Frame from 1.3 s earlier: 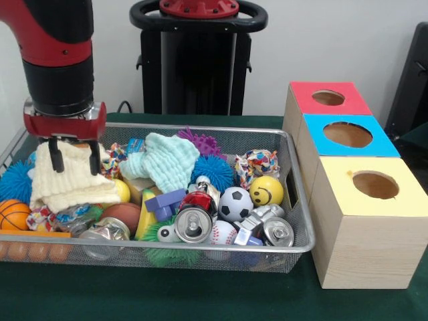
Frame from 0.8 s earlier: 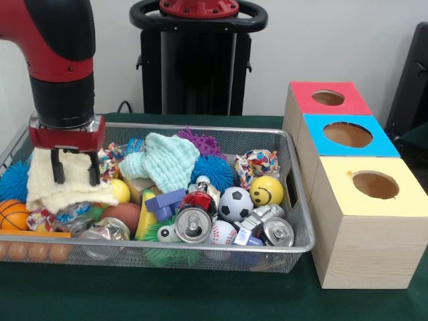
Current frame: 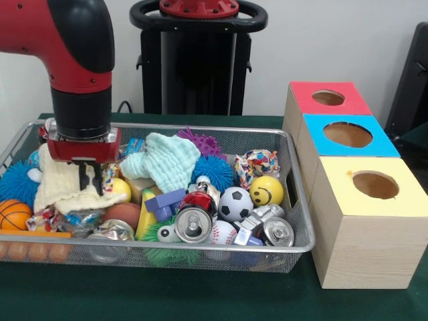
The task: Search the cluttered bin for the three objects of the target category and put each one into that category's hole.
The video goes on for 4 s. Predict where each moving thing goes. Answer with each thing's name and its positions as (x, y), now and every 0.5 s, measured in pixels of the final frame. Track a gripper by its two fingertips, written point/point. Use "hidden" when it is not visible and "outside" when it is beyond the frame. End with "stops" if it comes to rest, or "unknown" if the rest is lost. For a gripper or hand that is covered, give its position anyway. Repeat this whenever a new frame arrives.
cream cloth: (74, 182) (102, 163) (147, 115) (154, 107) (152, 107) (153, 110) (157, 112) (167, 122) (180, 137)
crumpled multicolored paper: (106, 174) (146, 148) (185, 92) (191, 82) (187, 81) (184, 86) (191, 91) (205, 105) (223, 126)
gripper: (91, 195)/(91, 195) (132, 158)/(132, 158) (167, 98)/(167, 98) (171, 90)/(171, 90) (164, 90)/(164, 90) (164, 94)/(164, 94) (171, 96)/(171, 96) (190, 116)/(190, 116) (210, 138)/(209, 138)

